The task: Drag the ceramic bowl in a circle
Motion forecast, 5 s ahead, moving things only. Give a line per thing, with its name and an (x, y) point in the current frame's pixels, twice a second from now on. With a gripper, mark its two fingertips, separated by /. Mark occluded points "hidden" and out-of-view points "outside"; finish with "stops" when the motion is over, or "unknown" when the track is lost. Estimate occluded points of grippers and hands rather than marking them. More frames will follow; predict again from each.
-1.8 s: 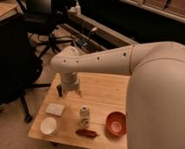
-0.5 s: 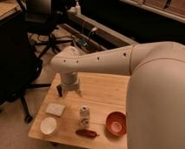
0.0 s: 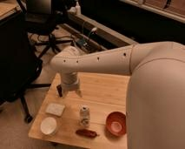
red ceramic bowl: (118, 124) (118, 124) (118, 124) (118, 124) (118, 124) (118, 124) (121, 124) (128, 124) (136, 115) (134, 100) (127, 88)
robot's right gripper: (65, 98)/(83, 96) (67, 97)/(85, 96) (89, 97)/(107, 102) (100, 111)/(117, 119) (101, 115)/(118, 124) (102, 113)/(114, 120) (108, 117)/(109, 118) (118, 121)/(119, 122) (128, 111)/(129, 111) (125, 95)/(126, 95) (117, 85)/(118, 86)

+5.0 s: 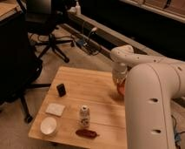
red ceramic bowl: (127, 88) (114, 84) (108, 89) (102, 95) (96, 100) (103, 111) (110, 122) (120, 128) (140, 121) (140, 109) (136, 100)
clear plastic bottle: (85, 117) (85, 117) (85, 117) (84, 117) (84, 117) (82, 123) (80, 130) (42, 132) hidden hidden hidden
white paper cup: (49, 126) (49, 126) (49, 126) (49, 126) (49, 126) (49, 126) (49, 126) (33, 132) (33, 147) hidden hidden
red chili pepper: (87, 133) (87, 133) (87, 133) (87, 133) (87, 133) (87, 134) (87, 135) (91, 137) stops
robot's right gripper: (117, 85)/(118, 86) (105, 82)/(106, 82) (93, 83)/(94, 83) (85, 89)/(86, 89) (87, 98)/(88, 98) (84, 109)/(85, 109) (99, 121)/(101, 121) (110, 126)/(111, 127) (129, 117)/(130, 117) (132, 107)/(133, 107) (126, 98)/(127, 98)

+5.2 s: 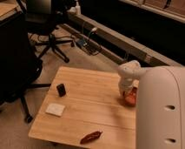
red ceramic bowl: (133, 96) (121, 90) (106, 87) (94, 91) (88, 105) (96, 115) (106, 123) (121, 128) (136, 120) (139, 107) (134, 98)
red chili pepper: (91, 137) (91, 137) (91, 137) (91, 137) (91, 137) (91, 139) (92, 140) stops
robot's right gripper: (123, 96)/(125, 96) (113, 89)/(114, 89) (98, 87)/(99, 87) (83, 92)/(84, 92) (78, 108)/(79, 108) (81, 122)/(83, 122) (92, 130)/(93, 130) (110, 127)/(111, 128) (125, 117)/(126, 117) (129, 104)/(130, 105) (125, 97)/(126, 97)

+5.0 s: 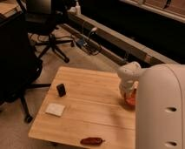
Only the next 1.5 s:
red ceramic bowl: (134, 98) (129, 92) (122, 88) (114, 87)
black office chair: (15, 64) (15, 64) (14, 69) (14, 74)
robot's right gripper: (125, 97)/(126, 97) (120, 91)/(121, 91) (114, 87)/(115, 87) (103, 87)/(104, 87)

